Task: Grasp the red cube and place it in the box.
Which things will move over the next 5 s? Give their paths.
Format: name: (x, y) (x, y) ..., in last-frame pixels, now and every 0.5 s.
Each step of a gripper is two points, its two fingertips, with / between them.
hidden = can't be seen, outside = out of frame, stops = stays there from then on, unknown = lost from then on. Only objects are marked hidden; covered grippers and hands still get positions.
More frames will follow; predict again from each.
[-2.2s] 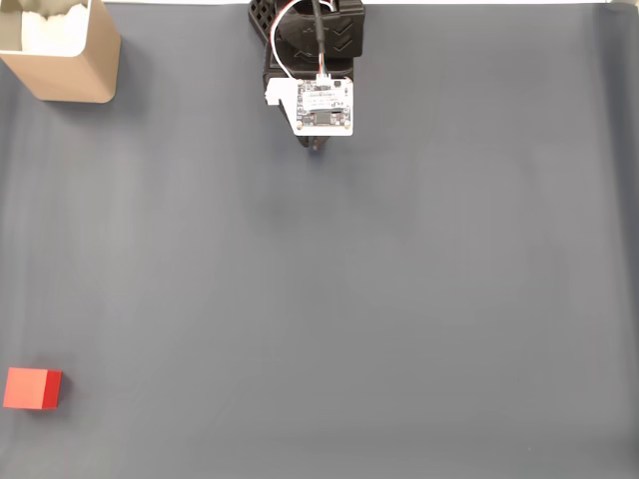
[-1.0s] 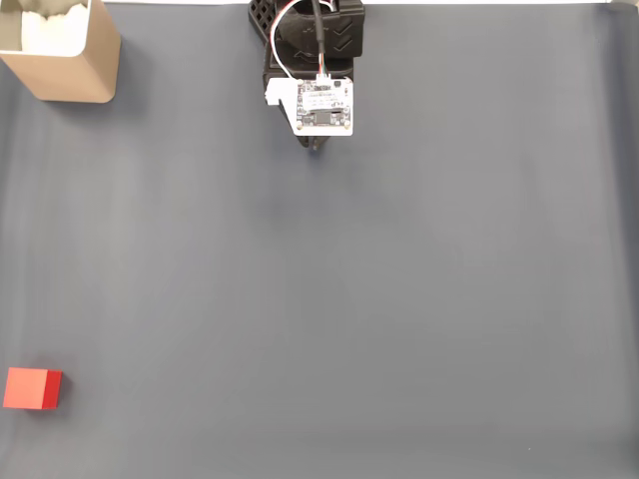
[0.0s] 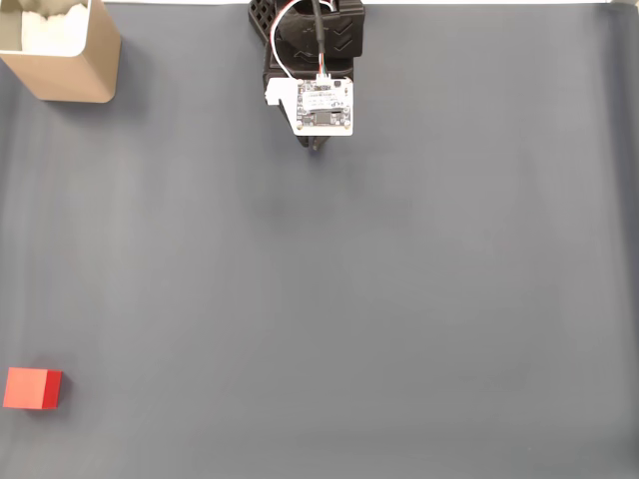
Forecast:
black robot gripper: (306, 146)/(316, 150) (306, 146)/(316, 150) (306, 146)/(316, 150) (306, 146)/(316, 150) (306, 146)/(316, 150) (306, 146)/(316, 150) (306, 146)/(316, 150) (306, 146)/(316, 150) (306, 146)/(316, 150) (303, 157)/(313, 161) (283, 166)/(294, 170)

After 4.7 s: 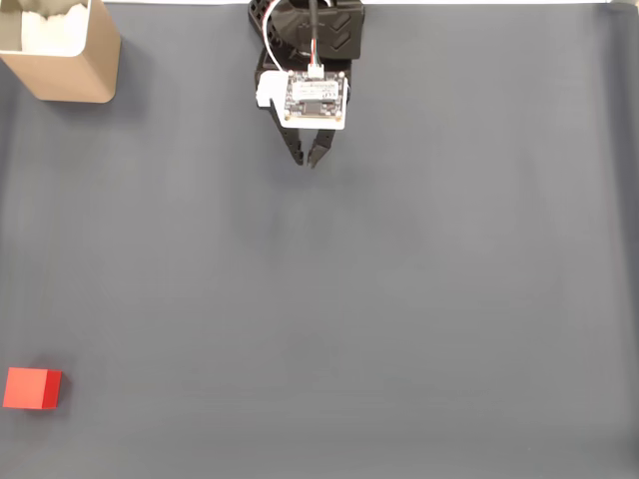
black robot gripper: (301, 165)/(312, 168) (271, 167)/(282, 171) (225, 172)/(235, 180) (162, 204)/(170, 214) (124, 251)/(132, 262) (112, 301)/(124, 315) (96, 325)/(128, 355) (77, 347)/(129, 392) (57, 359)/(116, 412) (33, 358)/(93, 414) (21, 355)/(87, 413)

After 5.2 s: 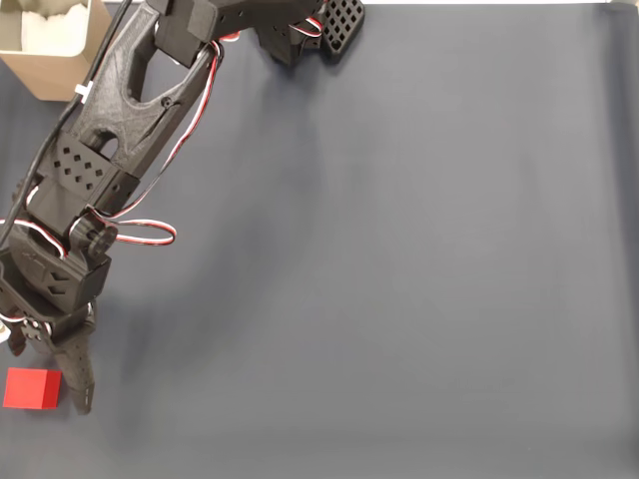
red cube: (32, 388) (32, 388) (32, 388) (33, 389) (38, 394) (42, 395) (42, 395) (42, 393) (44, 387) (43, 357) (28, 296)
black robot gripper: (16, 354)/(84, 413) (15, 361)/(89, 420) (4, 360)/(79, 420) (5, 367)/(80, 426) (16, 382)/(95, 440) (22, 384)/(99, 441) (26, 384)/(84, 430) (28, 383)/(67, 420) (32, 378)/(65, 410) (30, 348)/(66, 381) (13, 288)/(44, 323)

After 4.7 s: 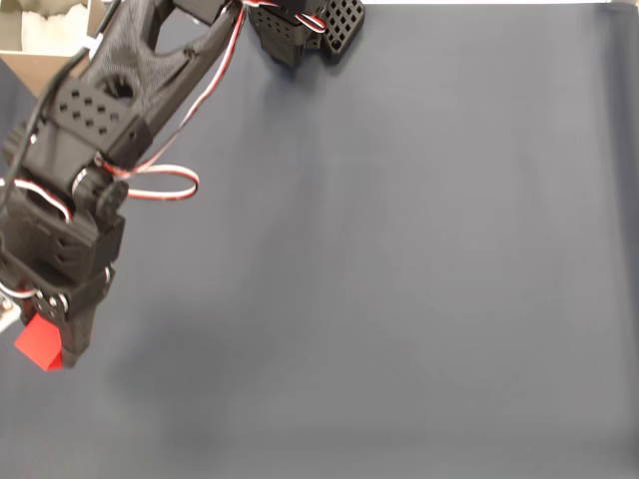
red cube: (44, 342) (17, 265) (9, 201) (2, 140) (1, 98) (3, 64) hidden hidden hidden (29, 2) (38, 5)
black robot gripper: (30, 333)/(68, 366) (2, 258)/(28, 294) (1, 180)/(12, 216) (0, 108)/(0, 143) (0, 63)/(0, 98) (0, 35)/(0, 67) outside outside outside (15, 0)/(13, 4) (24, 0)/(23, 12)

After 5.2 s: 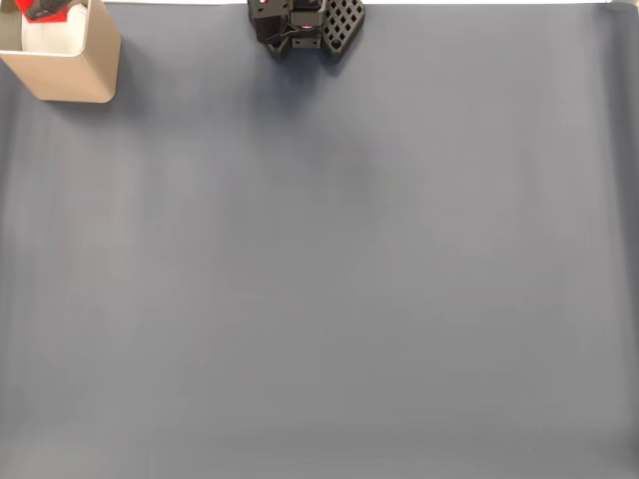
red cube: (43, 7) (59, 31) (66, 44) (62, 43) (58, 41) stops
black robot gripper: (29, 0)/(28, 16) (30, 0)/(29, 27) (30, 0)/(29, 33) outside outside outside (52, 116)/(59, 127) (141, 148)/(149, 156) (253, 189)/(263, 193) (318, 206)/(329, 207) (311, 180)/(323, 182)

